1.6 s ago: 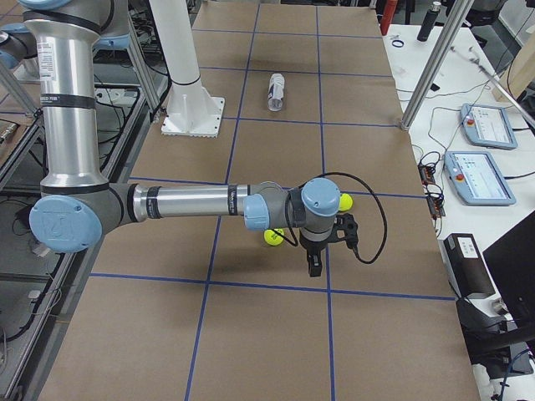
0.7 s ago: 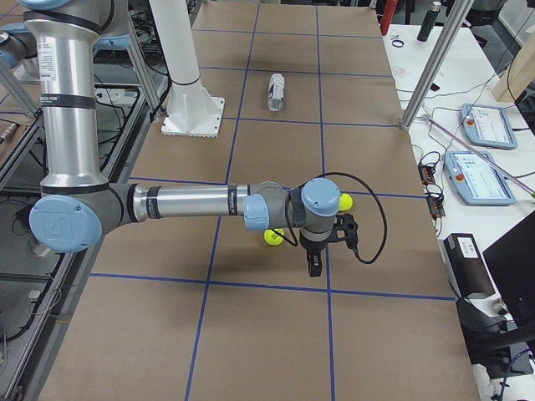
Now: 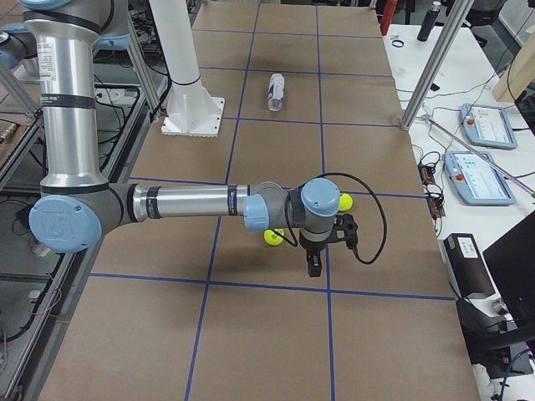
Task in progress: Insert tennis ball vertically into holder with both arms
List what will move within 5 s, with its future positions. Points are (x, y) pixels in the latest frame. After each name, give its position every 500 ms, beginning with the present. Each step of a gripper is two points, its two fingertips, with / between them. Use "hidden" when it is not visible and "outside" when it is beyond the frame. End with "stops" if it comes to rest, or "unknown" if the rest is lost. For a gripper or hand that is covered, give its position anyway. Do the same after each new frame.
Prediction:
robot's left gripper: outside outside (337, 8)/(325, 14) (340, 28)/(324, 34) (320, 56)/(303, 60) (301, 77)/(283, 80) (289, 93)/(271, 95) (288, 100)/(270, 102) (287, 101)/(269, 103) (288, 94)/(270, 96) (286, 93)/(268, 95)

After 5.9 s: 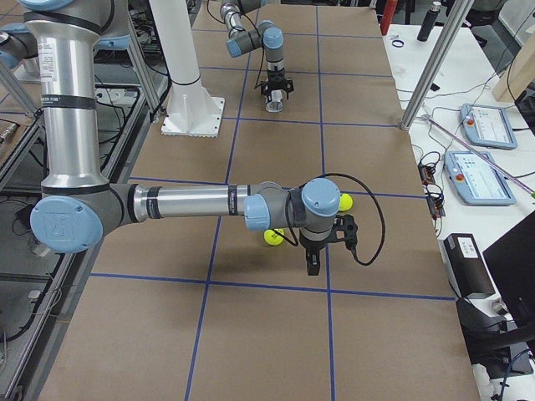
clear tennis ball can: (274, 93) (274, 93) (274, 94) (274, 93) (278, 86) (282, 79) (291, 73) (298, 75) (305, 78) (305, 83) (301, 90)
robot's left gripper: (285, 100)/(268, 102) (280, 102)/(263, 103) (279, 105)/(262, 106) (280, 108)/(263, 109) (280, 106)/(265, 107) (286, 94)/(270, 95) (298, 80)/(281, 82) (309, 72)/(292, 75) (319, 67)/(302, 70) (317, 71)/(301, 73) (312, 78)/(296, 80)

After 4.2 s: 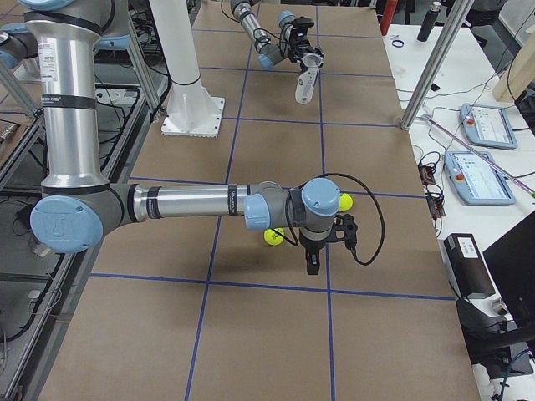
clear tennis ball can: (308, 79) (304, 85) (300, 92) (299, 94) (298, 97) stops
robot's left gripper: (319, 67)/(303, 69) (315, 73)/(299, 75) (311, 79)/(296, 81) (311, 83)/(296, 86) (308, 87)/(292, 89) stops
robot's right gripper: (309, 241)/(311, 269) (309, 241)/(311, 269) (309, 241)/(311, 269) (309, 240)/(311, 268) (309, 241)/(311, 269) (310, 240)/(312, 268) (309, 224)/(309, 250) (291, 217)/(290, 241) (280, 217)/(279, 239) (277, 223)/(277, 244) (274, 229)/(274, 246)

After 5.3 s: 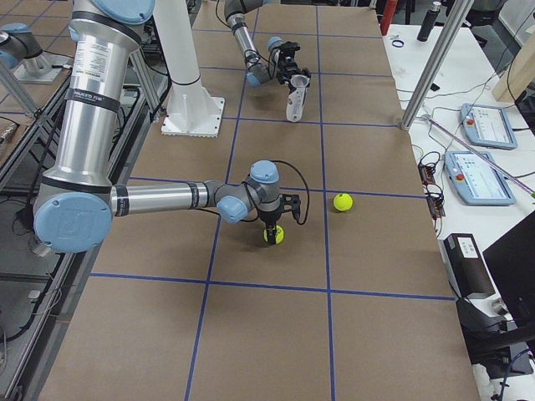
yellow tennis ball with logo: (273, 235) (289, 185) (305, 135) (319, 90) (313, 78) (308, 66) (303, 73) (301, 77) stops
robot's right gripper: (274, 228)/(274, 242) (292, 196)/(292, 212) (317, 132)/(315, 147) (320, 82)/(316, 95) (315, 58)/(310, 69) (308, 60)/(304, 70) (307, 63)/(302, 73) (304, 60)/(298, 73) (304, 61)/(298, 75) (324, 85)/(324, 99) (355, 122)/(362, 138)

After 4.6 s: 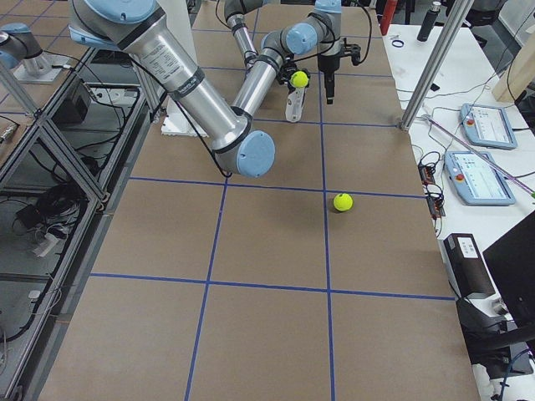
yellow tennis ball: (343, 202) (343, 202) (343, 202) (343, 200) (344, 195) (346, 190) (342, 161) (333, 114) (323, 91) (313, 73) (305, 61)
robot's right gripper: (329, 91)/(330, 105) (361, 131)/(369, 147) (366, 172)/(376, 190) (346, 189)/(355, 206) (336, 195)/(344, 212) (338, 194)/(344, 205) (341, 157)/(345, 170) (329, 110)/(330, 122) (316, 77)/(314, 89) (307, 62)/(305, 75) (301, 57)/(298, 69)

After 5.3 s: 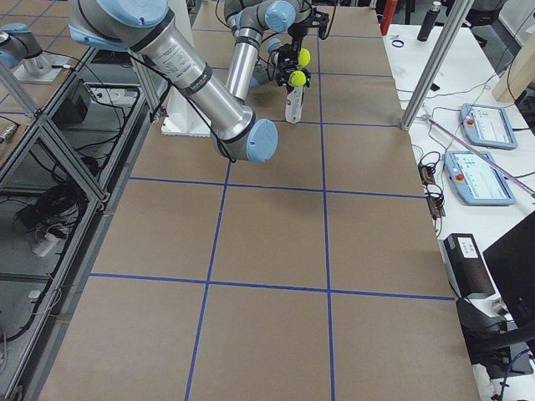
yellow tennis ball with logo: (298, 79) (298, 79) (297, 80) (297, 84) (295, 96) (293, 109) (293, 114) stops
yellow tennis ball: (302, 58) (302, 60) (302, 64) (299, 71) (299, 74) (299, 78) (298, 79) (297, 79) (296, 85) (295, 95) (294, 102)
robot's right gripper: (298, 53)/(295, 65) (298, 53)/(296, 63) (299, 61)/(296, 71) (295, 69)/(293, 77) (294, 68)/(292, 77) (294, 64)/(292, 77) (294, 60)/(292, 73) (297, 67)/(296, 70) (299, 76)/(299, 76) (299, 78)/(299, 78) (305, 63)/(305, 72)

